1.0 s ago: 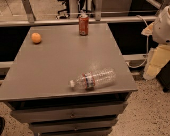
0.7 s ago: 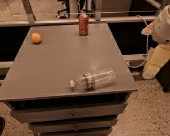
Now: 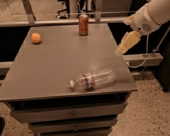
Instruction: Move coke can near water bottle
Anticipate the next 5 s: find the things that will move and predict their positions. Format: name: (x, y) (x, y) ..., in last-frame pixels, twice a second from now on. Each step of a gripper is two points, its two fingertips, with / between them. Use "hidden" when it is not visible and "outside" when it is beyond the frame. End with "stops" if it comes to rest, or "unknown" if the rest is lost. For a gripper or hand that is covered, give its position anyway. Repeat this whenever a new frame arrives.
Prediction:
red coke can: (84, 25) (84, 25) (84, 25) (84, 25) (84, 25) (84, 25) (84, 25) (84, 25) (84, 24) (86, 25) (89, 29)
robot gripper: (117, 53)/(124, 21) (106, 47)/(117, 18) (99, 44)/(113, 19) (90, 40)/(104, 18) (82, 36)/(95, 18) (75, 32)/(88, 18) (74, 30)/(85, 19) (75, 27)/(83, 19) (79, 24)/(81, 21) (81, 25)/(83, 22) (84, 31)/(86, 26)

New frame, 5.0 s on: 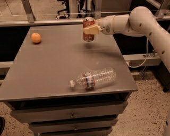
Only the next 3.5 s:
red coke can: (89, 29) (97, 35) (107, 42) (113, 48) (118, 52) (121, 54) (123, 58) (123, 58)
robot gripper: (84, 31)/(86, 26) (93, 37)/(94, 31) (102, 44)/(103, 37) (108, 50)/(109, 42) (114, 54)/(114, 46) (116, 56)/(117, 48) (119, 62)/(122, 45) (124, 66)/(127, 45)

